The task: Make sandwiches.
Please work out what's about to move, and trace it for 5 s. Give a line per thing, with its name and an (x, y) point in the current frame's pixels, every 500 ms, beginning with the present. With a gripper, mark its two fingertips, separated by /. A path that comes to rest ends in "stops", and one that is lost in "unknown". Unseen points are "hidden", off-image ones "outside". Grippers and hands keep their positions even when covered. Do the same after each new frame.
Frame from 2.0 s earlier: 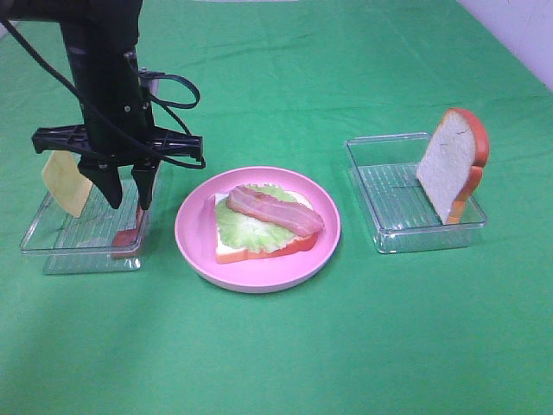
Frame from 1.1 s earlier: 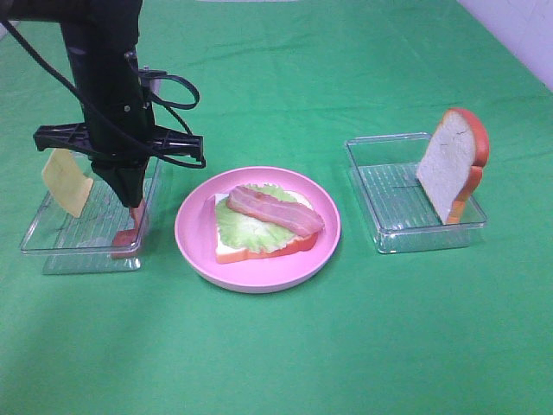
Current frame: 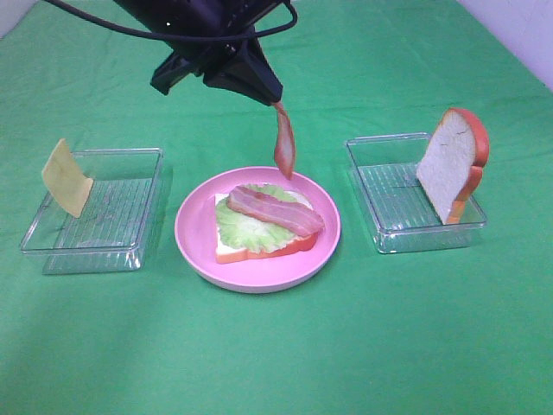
bacon strip: (284, 141) (296, 182) (287, 195) (275, 206) (270, 214) stops
left gripper: (273, 105)/(280, 100) (276, 160)/(283, 155) (256, 181)/(263, 178) (236, 182)/(257, 180) (215, 173)/(253, 171) (168, 144)/(223, 147) (102, 120)/(168, 124) (44, 115)/(111, 112) (23, 133)/(89, 130) (31, 158)/(94, 157) (43, 167)/(89, 166)

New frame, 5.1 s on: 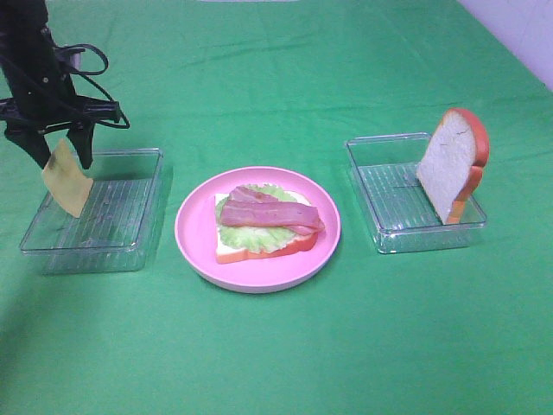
yellow cheese slice: (67, 178) (71, 180) (74, 181) (79, 157) (133, 119) (192, 126) (237, 164) (273, 195) (269, 204) (265, 210) (265, 210)
left gripper: (46, 169)/(86, 168) (57, 169)/(77, 168) (64, 169)/(72, 169) (64, 145)/(72, 145) (115, 107)/(123, 104) (172, 115)/(180, 112) (216, 154)/(224, 150) (245, 182)/(257, 181) (215, 173)/(251, 175) (187, 140)/(242, 147) (122, 70)/(188, 80)

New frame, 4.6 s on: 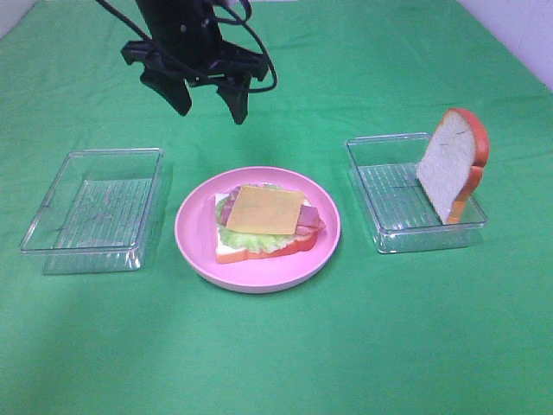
left gripper: (184, 115)/(239, 124) (107, 59)/(175, 69) (29, 3)/(111, 14) outside outside outside outside outside outside outside outside
right gripper: outside outside outside outside outside outside outside (469, 119)/(540, 124) (443, 117)/(510, 125) (437, 145)/(489, 148) (450, 156)/(481, 152)

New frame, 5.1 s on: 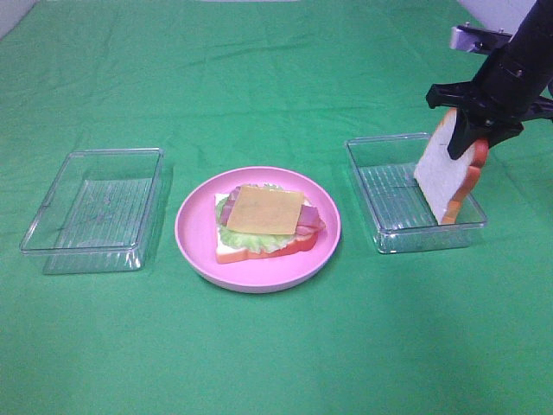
white bread slice: (451, 165) (451, 129) (367, 95) (322, 129) (277, 164) (243, 193) (250, 201) (257, 210) stops
right gripper: (453, 158)/(478, 153) (455, 122)/(478, 118) (378, 84)/(402, 93) (333, 118)/(356, 129) (288, 152)/(310, 165) (253, 180)/(276, 196) (257, 184)/(292, 206) (262, 189)/(308, 217) (310, 187)/(364, 196) (416, 155)/(485, 144) (549, 292)/(551, 298)

